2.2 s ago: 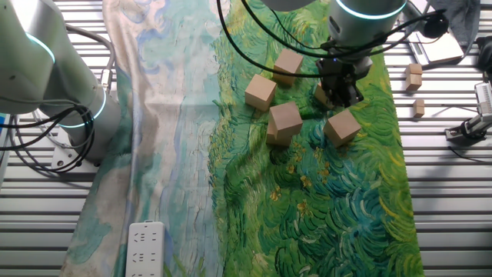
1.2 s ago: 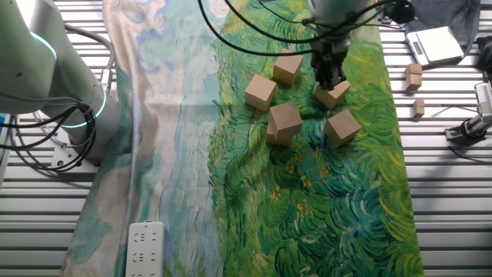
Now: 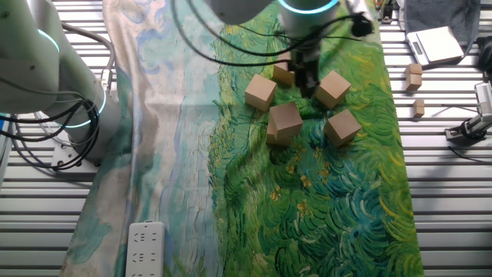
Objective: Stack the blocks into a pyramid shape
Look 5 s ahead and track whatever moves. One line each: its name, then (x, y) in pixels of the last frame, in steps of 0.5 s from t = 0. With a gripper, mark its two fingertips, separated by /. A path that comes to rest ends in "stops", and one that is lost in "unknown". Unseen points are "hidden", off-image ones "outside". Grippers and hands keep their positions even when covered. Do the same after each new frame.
gripper: (297, 81)/(302, 94) (283, 81)/(287, 94) (271, 83)/(275, 97) (269, 79)/(276, 99) (269, 79)/(275, 98) (268, 79)/(277, 98) (265, 81)/(279, 97) (263, 83)/(281, 95) (262, 84)/(282, 95) (270, 96)/(291, 107) (268, 97)/(289, 108)

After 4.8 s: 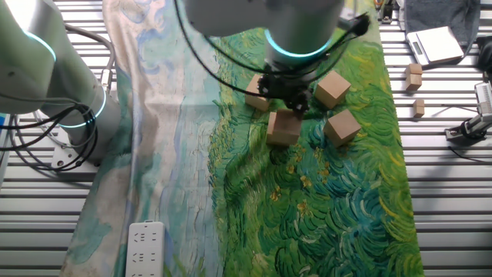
wooden cube: (287, 126) (286, 126) (286, 126) (286, 126) (286, 126) (286, 126) (285, 129) (284, 132) (283, 136) (282, 146) (282, 150)
gripper: (270, 99)/(292, 110) (267, 90)/(288, 102) (275, 86)/(298, 96) (276, 97)/(305, 105) (270, 111)/(305, 118) (269, 116)/(303, 123) (269, 119)/(302, 127) (274, 122)/(298, 129) (271, 130)/(296, 137) (271, 143)/(296, 148) (270, 146)/(294, 152)

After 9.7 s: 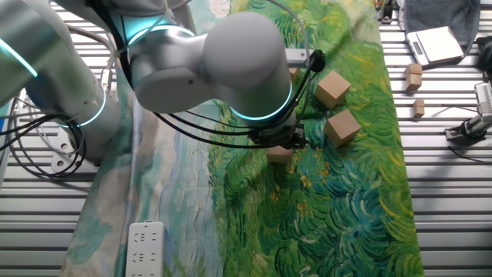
wooden cube: (281, 148) (281, 146) (282, 145) (282, 144) (283, 143) (283, 142) (285, 144) (287, 145) (284, 138) stops
gripper: (269, 143)/(293, 145) (272, 142)/(295, 145) (271, 141)/(295, 143) (271, 139)/(294, 141) (270, 139)/(294, 141) (271, 139)/(294, 141) (273, 139)/(296, 141) (278, 142)/(301, 145) (273, 132)/(296, 135) stops

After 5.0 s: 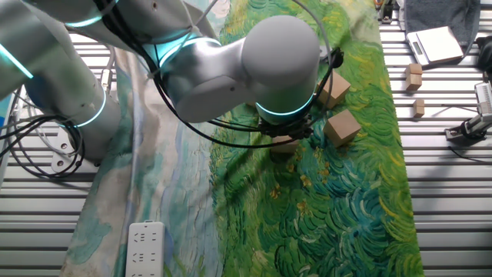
gripper: (274, 133)/(297, 135) (273, 132)/(297, 134) (270, 129)/(301, 132) (263, 117)/(303, 124) (265, 105)/(297, 114) (279, 109)/(288, 111) (283, 110)/(283, 110) stops

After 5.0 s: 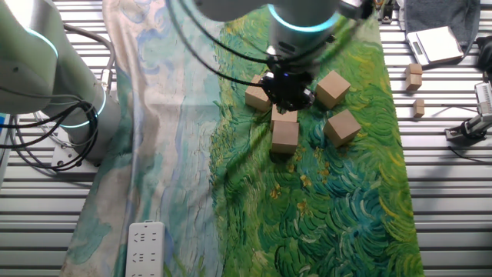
gripper: (282, 111)/(282, 111) (282, 110)/(282, 110) (282, 109)/(282, 109) (281, 109)/(281, 109) (279, 110)/(279, 110) (262, 105)/(262, 105) (256, 104)/(256, 104) stops

